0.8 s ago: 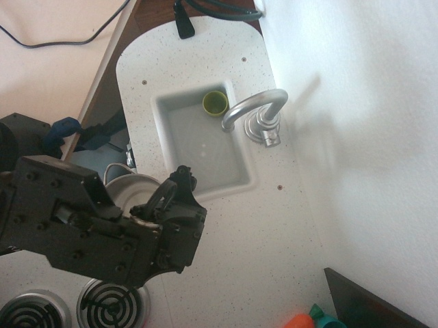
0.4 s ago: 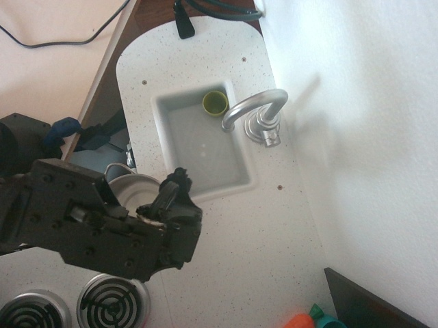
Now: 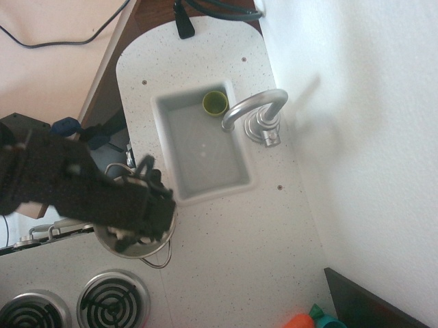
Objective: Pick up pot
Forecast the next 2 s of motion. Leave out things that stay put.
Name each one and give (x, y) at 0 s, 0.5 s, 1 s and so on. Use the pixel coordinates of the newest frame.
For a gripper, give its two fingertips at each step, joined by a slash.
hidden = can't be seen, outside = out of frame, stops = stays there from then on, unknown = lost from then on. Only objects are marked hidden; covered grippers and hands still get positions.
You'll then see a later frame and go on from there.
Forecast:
silver pot: (135, 216) (135, 216) (135, 216) (127, 205) (125, 198)
black robot gripper: (155, 174)/(118, 249) (147, 154)/(119, 226) (139, 135)/(119, 203) (140, 146)/(128, 187) (141, 170)/(135, 187)

